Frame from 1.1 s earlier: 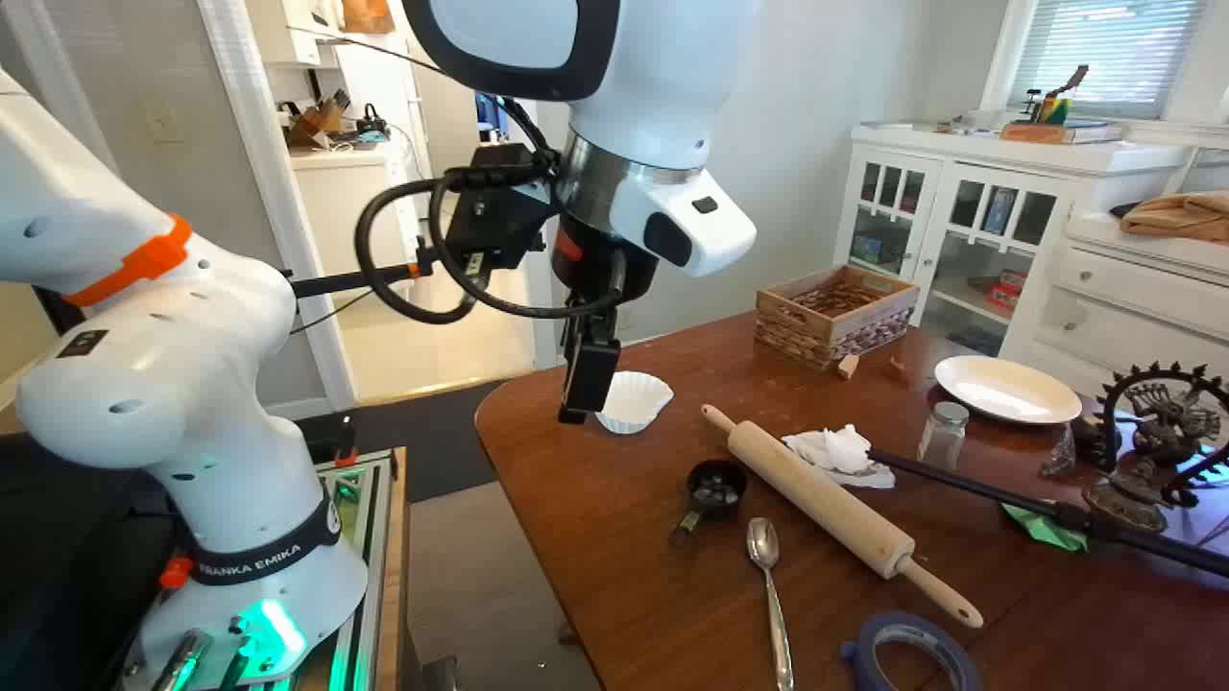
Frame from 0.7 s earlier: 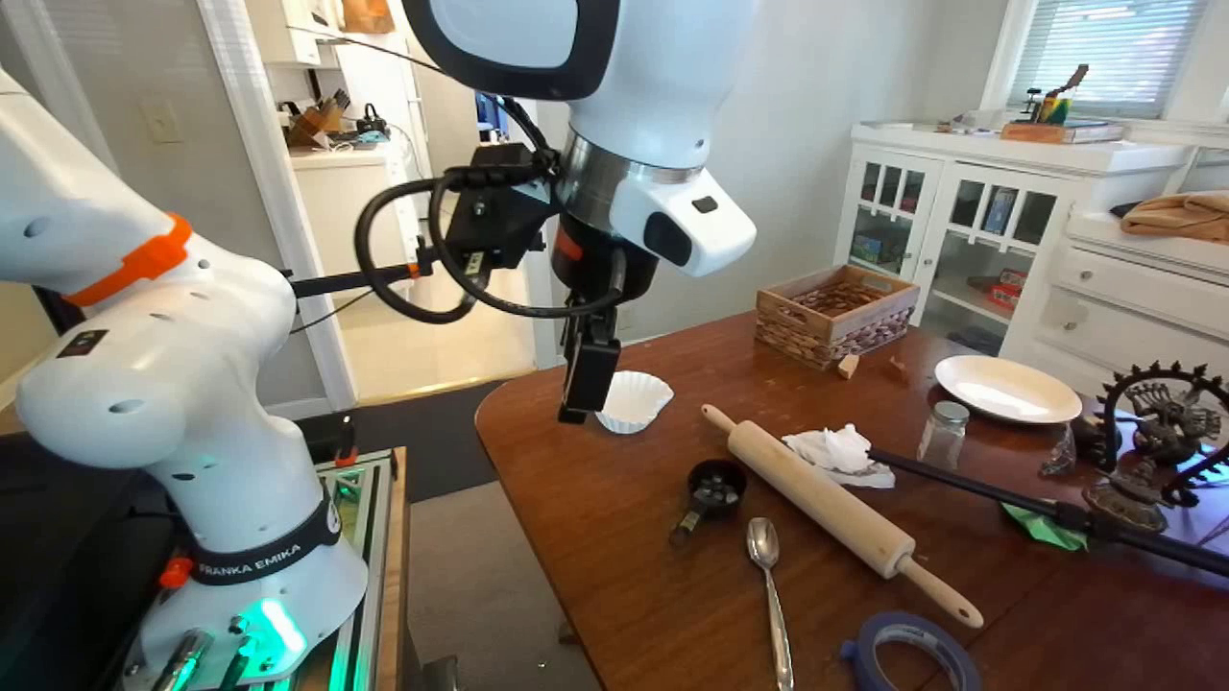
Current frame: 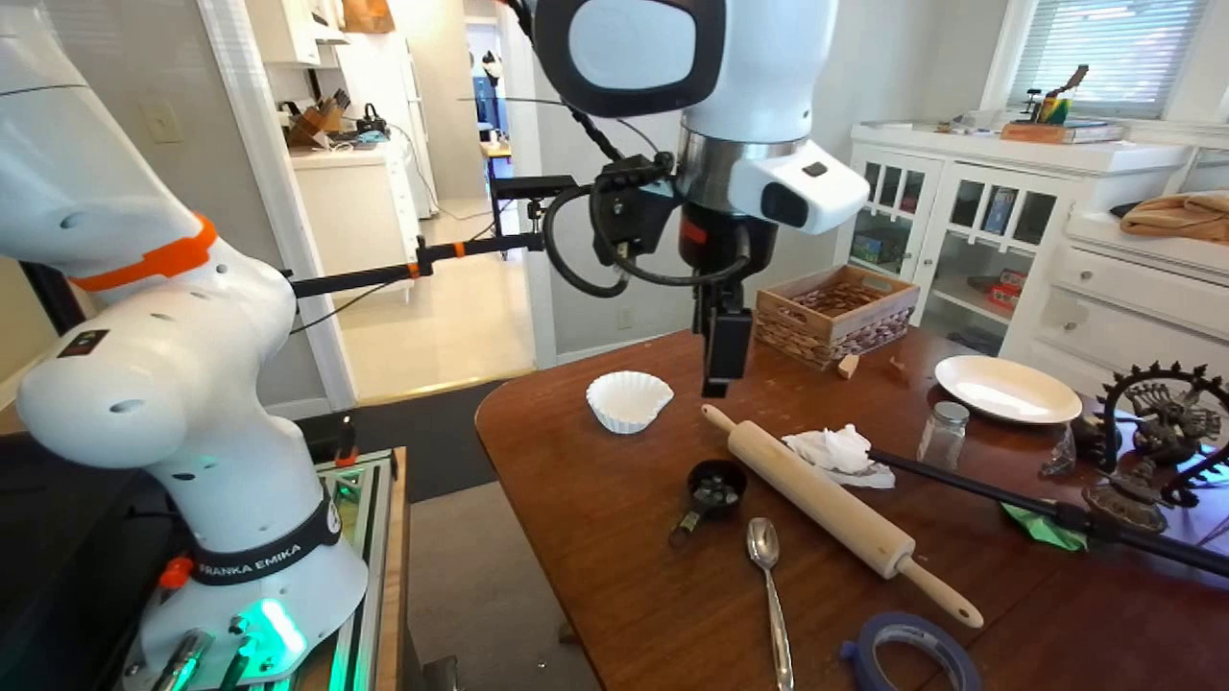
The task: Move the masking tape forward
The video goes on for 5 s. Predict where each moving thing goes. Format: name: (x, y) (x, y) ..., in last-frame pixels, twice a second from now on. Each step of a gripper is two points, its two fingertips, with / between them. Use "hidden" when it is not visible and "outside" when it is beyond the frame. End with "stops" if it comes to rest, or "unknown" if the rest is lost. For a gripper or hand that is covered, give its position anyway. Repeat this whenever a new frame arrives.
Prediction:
gripper: (712, 397)/(701, 339) (813, 436)/(817, 377) (834, 588)/(872, 518) (866, 672)/(932, 614) (876, 676)/(948, 626) (880, 671)/(950, 626) outside/(934, 650) outside/(916, 673) outside/(902, 682) outside outside

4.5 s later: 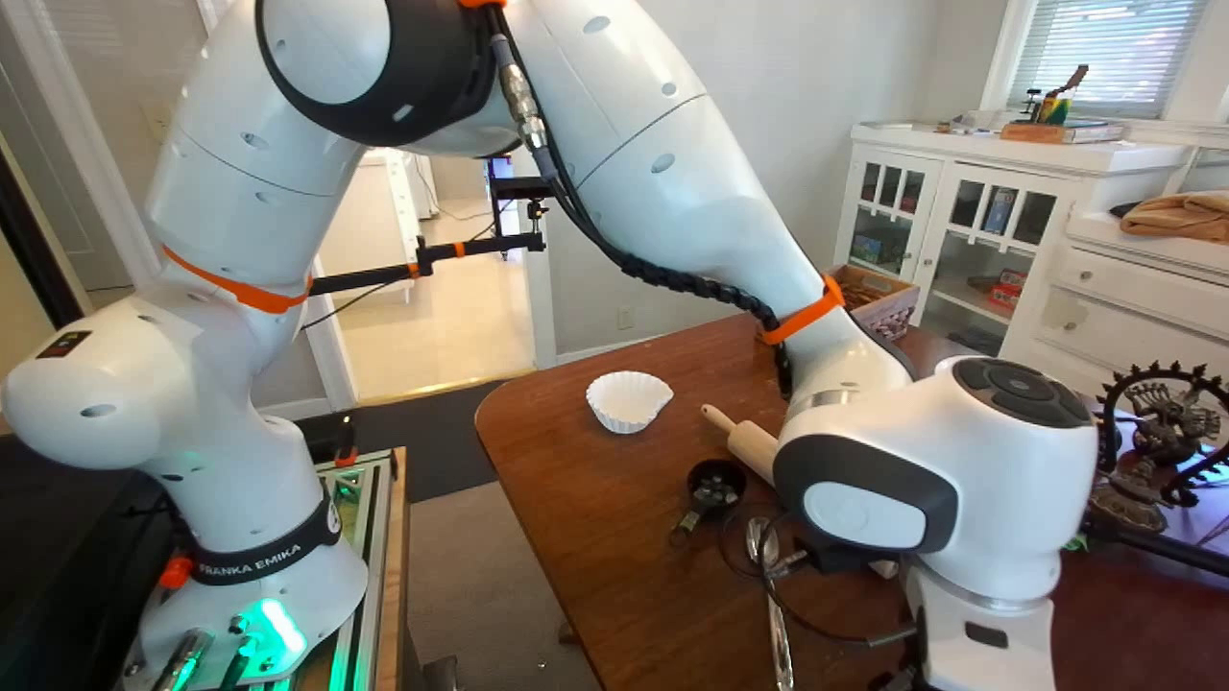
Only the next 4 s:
blue masking tape roll: hidden hidden hidden (1170, 595) (1145, 618) (1135, 637) (1129, 656) (1125, 668) (1125, 668)
gripper: outside outside (1092, 674)/(1107, 664) (1139, 632)/(1152, 622) (1114, 653)/(1126, 643) (1104, 666)/(1115, 656) (1122, 685)/(1132, 675) (1145, 685)/(1178, 647) (1155, 687)/(1191, 628)

